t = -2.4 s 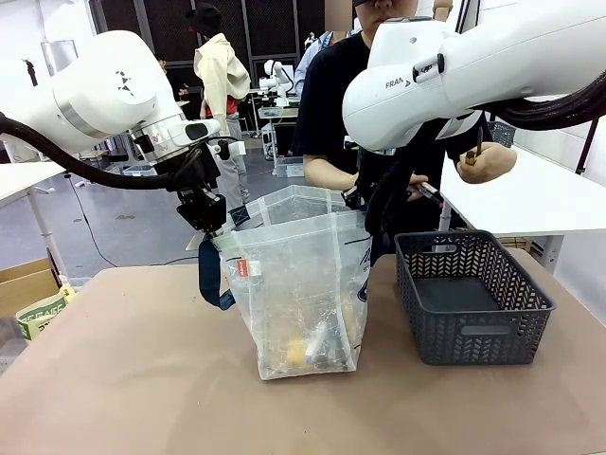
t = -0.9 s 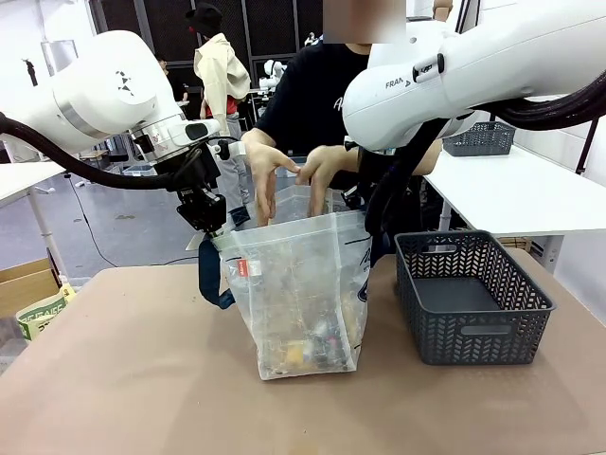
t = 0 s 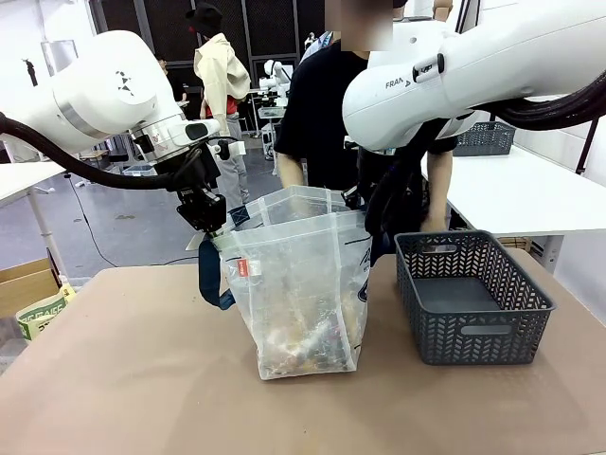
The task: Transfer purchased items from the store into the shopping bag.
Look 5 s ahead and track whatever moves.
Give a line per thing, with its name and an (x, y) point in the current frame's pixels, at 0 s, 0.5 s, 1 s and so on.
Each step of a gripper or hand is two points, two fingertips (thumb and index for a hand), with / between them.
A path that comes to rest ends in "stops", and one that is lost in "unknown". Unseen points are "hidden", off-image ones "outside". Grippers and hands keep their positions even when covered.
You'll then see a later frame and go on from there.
translucent shopping bag with navy handles: (294, 281) (294, 281) (294, 281) (294, 281) (294, 281) (294, 281) (295, 266) (295, 266) (295, 264) stops
gray perforated plastic basket: (471, 299) (471, 299) (471, 299) (471, 299) (475, 273) (487, 210) (511, 179) (536, 176) stops
black and white marker pen: (324, 349) (324, 349) (324, 349) (324, 349) (324, 349) (324, 349) (320, 336) (328, 337) (328, 334) stops
hand on the left: (310, 220)/(302, 236) (320, 226)/(315, 241) (316, 225)/(310, 240) (311, 224)/(305, 239) (310, 225)/(303, 240) (312, 227)/(305, 243) (474, 186)/(471, 199) (511, 178)/(522, 182) (480, 195)/(480, 203) (431, 239)/(426, 251) (411, 265)/(404, 278)
hand on the right: (425, 242)/(437, 254) (434, 244)/(439, 256) (437, 239)/(440, 253) (440, 234)/(440, 251) (443, 215)/(442, 231) (445, 173)/(446, 187) (465, 162)/(468, 169) outside (450, 161)/(446, 172) outside outside
robot's left gripper: (223, 249)/(223, 249) (223, 249)/(223, 249) (223, 249)/(223, 249) (223, 249)/(223, 249) (223, 249)/(223, 249) (224, 247)/(224, 247) (241, 221)/(240, 222) (227, 224)/(227, 224) (226, 221)/(226, 221) (212, 218)/(212, 218) (214, 218)/(214, 219)
robot's right gripper: (369, 232)/(369, 232) (369, 232)/(369, 232) (369, 232)/(369, 232) (369, 232)/(369, 232) (369, 232)/(369, 232) (367, 231)/(366, 231) (343, 221)/(343, 221) (351, 212)/(351, 212) (355, 212)/(354, 212) (360, 205)/(359, 204) (360, 204)/(360, 204)

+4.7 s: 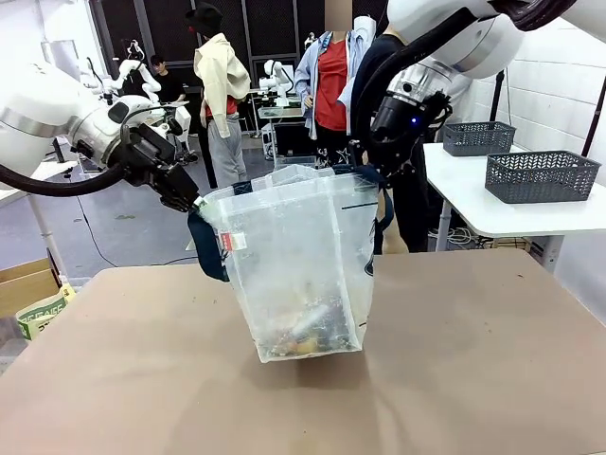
translucent shopping bag with navy handles: (294, 259) (294, 261) (291, 273) (290, 273) (295, 276) (294, 276) (291, 278) (291, 278) (295, 281) (297, 283) (299, 285)
gray perforated plastic basket: (478, 138) (478, 138) (478, 138) (477, 140) (481, 146) (495, 155) (508, 158) stops
black and white marker pen: (328, 328) (328, 330) (328, 341) (321, 340) (317, 342) (317, 343) (317, 345) (317, 345) (317, 345) hidden hidden
small yellow and black tool: (293, 346) (293, 348) (294, 360) (290, 355) hidden hidden hidden hidden hidden hidden hidden
hand on the left: (407, 264)/(401, 278) (413, 265)/(406, 279) (423, 266)/(417, 280) (418, 263)/(411, 276) (414, 260)/(407, 274) (415, 258)/(408, 272) (419, 256)/(411, 269) (417, 256)/(410, 269) (413, 260)/(405, 273) stops
second person's hand: outside outside outside (452, 127)/(455, 133) (469, 136)/(472, 143) (480, 144)/(483, 152) (490, 146)/(493, 154) (484, 143)/(486, 151) (457, 130)/(456, 139) outside outside
robot's left gripper: (214, 218)/(214, 219) (214, 218)/(214, 219) (211, 233)/(211, 233) (228, 229)/(228, 229) (255, 232)/(255, 232) (239, 241)/(238, 241) (233, 240)/(233, 240) (237, 239)/(236, 239) (246, 236)/(245, 236) (250, 236)/(250, 236) (271, 237)/(270, 238)
robot's right gripper: (360, 205)/(359, 204) (360, 204)/(360, 204) (356, 214)/(355, 214) (340, 220)/(340, 220) (321, 227)/(320, 227) (323, 230)/(323, 230) (328, 229)/(327, 229) (323, 228)/(323, 228) (313, 229)/(313, 229) (312, 230)/(311, 230) (302, 233)/(301, 233)

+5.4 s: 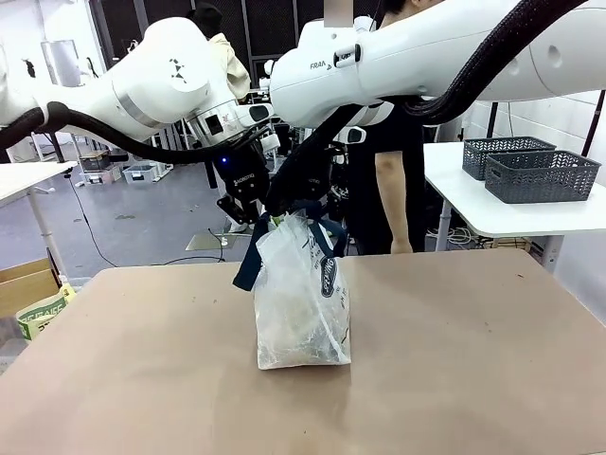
robot's left gripper: (285, 234)/(269, 240) (284, 228)/(251, 243) (291, 218)/(257, 239) (294, 221)/(261, 243) (301, 233)/(265, 248) (297, 244)/(273, 251) (286, 251)/(280, 253) stops
robot's right gripper: (302, 233)/(301, 233) (302, 231)/(301, 231) (301, 232)/(301, 232) (300, 233)/(299, 233) (299, 235)/(299, 235) (299, 235)/(298, 234) (299, 235)/(298, 234) (297, 234)/(296, 234) (299, 232)/(295, 231) (320, 229)/(295, 218) (354, 226)/(320, 205)

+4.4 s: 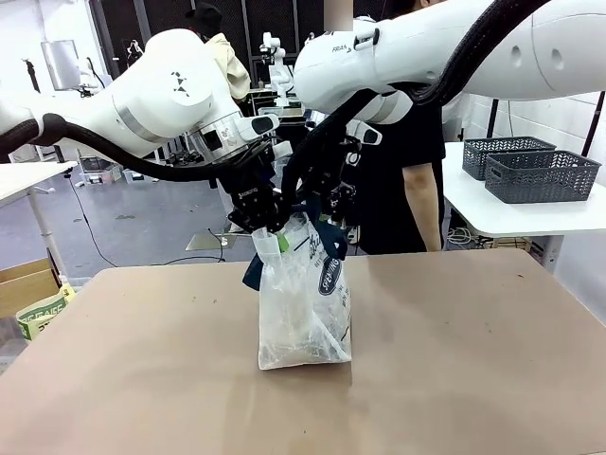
translucent shopping bag with navy handles: (302, 282) (302, 280) (303, 279) (302, 279) (302, 279) (300, 277) (294, 272) (269, 257) (206, 226) (156, 224) (121, 248)
robot's left gripper: (284, 251)/(283, 251) (284, 251)/(283, 251) (284, 251)/(283, 251) (284, 251)/(284, 251) (285, 251)/(284, 251) (285, 251)/(284, 251) (284, 250)/(283, 251) (247, 214)/(246, 215) (189, 186)/(189, 186) (130, 191)/(129, 191) (91, 229)/(90, 229)
robot's right gripper: (318, 229)/(294, 219) (348, 227)/(313, 207) (372, 208)/(339, 183) (404, 167)/(370, 138) (437, 167)/(410, 154) stops

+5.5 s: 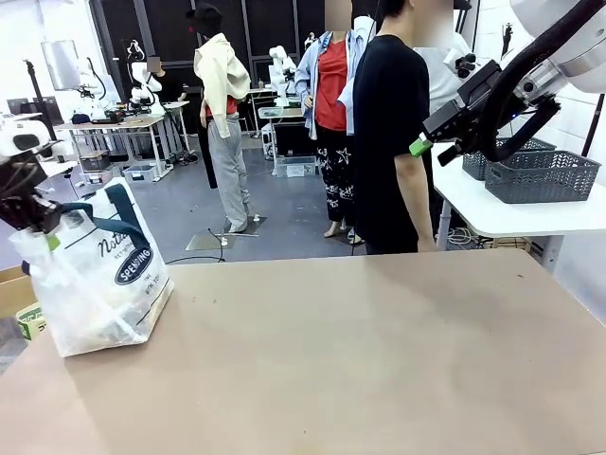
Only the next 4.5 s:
robot's left gripper: (55, 246)/(54, 246) (43, 250)/(42, 250) (44, 250)/(43, 250) (45, 251)/(43, 250) (54, 243)/(35, 241) (49, 227)/(14, 223) (46, 211)/(13, 202) (73, 187)/(57, 175) (126, 173)/(127, 165) (137, 160)/(139, 154)

